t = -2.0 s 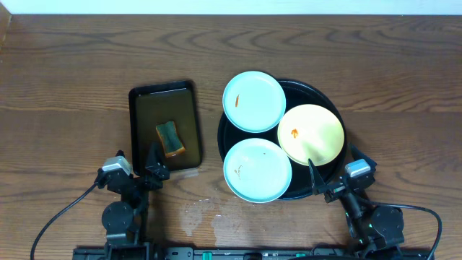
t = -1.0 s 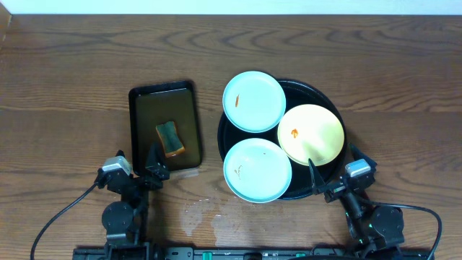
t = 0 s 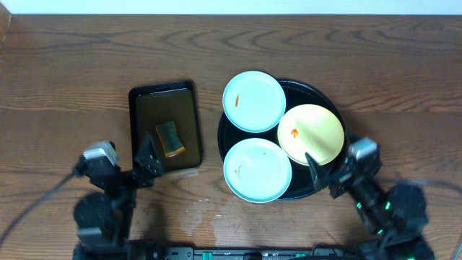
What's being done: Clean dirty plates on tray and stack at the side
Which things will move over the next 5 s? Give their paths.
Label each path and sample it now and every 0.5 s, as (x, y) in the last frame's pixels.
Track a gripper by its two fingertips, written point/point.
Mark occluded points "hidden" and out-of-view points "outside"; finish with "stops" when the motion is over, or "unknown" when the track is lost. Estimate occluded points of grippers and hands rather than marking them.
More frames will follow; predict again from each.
green and orange sponge: (170, 139) (170, 139) (170, 139) (170, 139) (172, 142) (174, 144) (173, 144) (173, 148) (173, 147) (173, 144) (173, 141)
robot's left gripper: (112, 135)/(153, 136) (116, 118)/(155, 118) (145, 128)/(160, 128) (165, 131)/(166, 130) (156, 133)/(172, 133) (172, 144)/(180, 145) (165, 139)/(178, 141) (170, 156)/(183, 157) (174, 155)/(175, 155) (163, 130)/(179, 132) (171, 132)/(173, 132)
robot's right gripper: (308, 150)/(346, 130) (293, 100)/(329, 87) (286, 107)/(315, 98) stops

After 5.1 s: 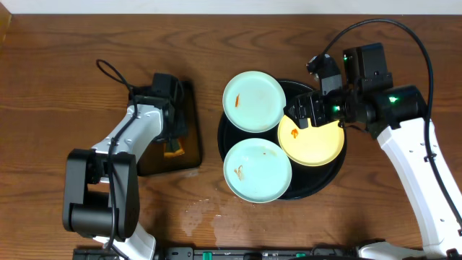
green and orange sponge: (173, 141) (170, 141) (170, 136) (171, 126) (187, 114) (227, 99) (257, 92) (251, 111) (236, 99) (207, 76) (195, 95)
light green plate with red streak: (254, 102) (254, 102) (254, 102) (254, 102) (254, 103) (254, 106) (253, 109) (252, 110) (251, 110) (251, 112) (253, 114)
robot's left gripper: (171, 132)/(172, 133) (159, 135)/(175, 138) (170, 143)/(172, 143) (167, 133)/(169, 133) (189, 96)/(191, 97) (231, 76)/(233, 77) (259, 102)/(261, 103) (242, 107)/(243, 108) (220, 94)/(222, 94) (187, 89)/(188, 89) (169, 120)/(172, 120)
robot's right gripper: (286, 110)/(314, 102) (287, 112)/(315, 104) (293, 112)/(324, 105) (299, 114)/(317, 112) (282, 98)/(293, 97) (280, 102)/(283, 102) (281, 106)/(281, 106) (282, 108)/(282, 108) (280, 111)/(280, 111) (282, 112)/(282, 112) (284, 112)/(284, 112)

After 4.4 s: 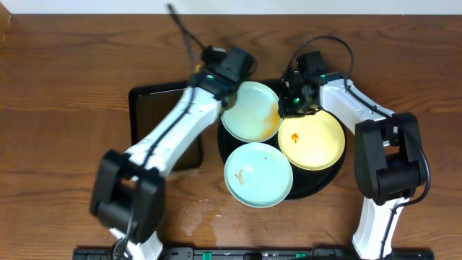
green and orange sponge: (209, 72) (197, 91) (185, 110) (175, 126) stops
light green plate with red streak: (251, 112) (252, 113) (254, 115) (254, 117) (250, 118) (250, 118) (250, 117) (249, 116) (248, 116) (240, 113) (203, 100)
robot's left gripper: (199, 86)/(200, 87) (166, 118)/(168, 118) (178, 115)/(192, 116) (217, 112)/(228, 114) (222, 115)/(223, 115) (222, 115)/(223, 115) (222, 113)/(223, 114) (222, 113)/(223, 113) (217, 112)/(224, 114) (184, 102)/(202, 106) (126, 103)/(147, 101)
robot's right gripper: (282, 112)/(282, 112) (284, 112)/(284, 112) (284, 112)/(284, 112) (283, 111)/(283, 111) (278, 109)/(278, 109) (274, 110)/(278, 109) (272, 111)/(276, 110) (269, 114)/(272, 113) (271, 114)/(271, 114) (268, 110)/(268, 110) (217, 98)/(218, 98)

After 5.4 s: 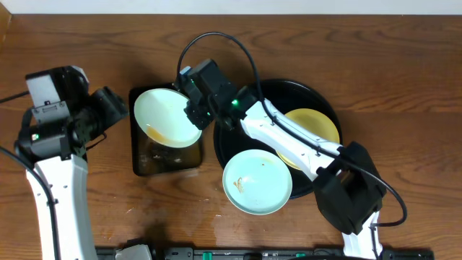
light green plate with red streak: (168, 118) (167, 104) (167, 99) (179, 91) (243, 69) (344, 100) (406, 116) (404, 118) stops
robot's left gripper: (101, 107)/(124, 102) (100, 108)/(123, 103) (100, 108)/(123, 103) (100, 108)/(123, 103) (102, 105)/(125, 100) (104, 102)/(127, 98) (121, 98)/(144, 96) (161, 98)/(182, 101) (210, 99)/(227, 107) (273, 108)/(283, 118) (277, 126)/(283, 132)
robot's right gripper: (190, 106)/(191, 105) (192, 85)/(193, 84) (189, 87)/(190, 86) (195, 88)/(196, 87) (299, 51)/(300, 51) (422, 97)/(423, 98) (417, 143)/(417, 143) (403, 132)/(411, 147) (343, 115)/(355, 117) (338, 116)/(351, 118) (338, 117)/(350, 118)

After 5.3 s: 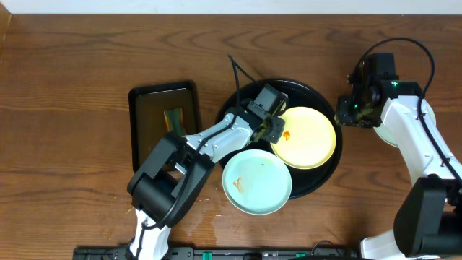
green and orange sponge: (175, 126) (175, 126) (175, 126) (175, 126) (175, 126) (176, 127) (176, 132) (177, 136) (177, 138) (178, 142) (217, 109)
yellow plate: (303, 138) (288, 129) (271, 119) stops
robot's left gripper: (274, 127)/(275, 128) (251, 114)/(252, 114) (241, 109)/(252, 115) (202, 100)/(225, 111) (159, 125)/(183, 128) (176, 127)/(183, 128) (170, 131)/(187, 133) (179, 129)/(180, 130) (171, 133)/(185, 135) (179, 137)/(181, 137) (213, 97)/(214, 98)
robot's right gripper: (337, 117)/(350, 119) (328, 114)/(340, 115) (296, 118)/(306, 117) (296, 121)/(298, 121) (297, 122)/(297, 122) stops

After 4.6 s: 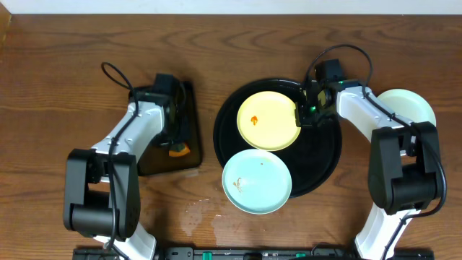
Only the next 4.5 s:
green and orange sponge: (178, 143) (227, 101) (237, 101) (247, 100) (258, 100) (204, 113) (161, 129) (160, 135) stops
robot's left gripper: (178, 139)/(180, 139) (231, 98)/(232, 99) (271, 119)/(272, 120) (253, 116)/(254, 116) (232, 97)/(234, 98) (207, 103)/(209, 104) (157, 125)/(160, 126) (195, 109)/(210, 111) (240, 116)/(250, 120) (249, 120)/(250, 120)

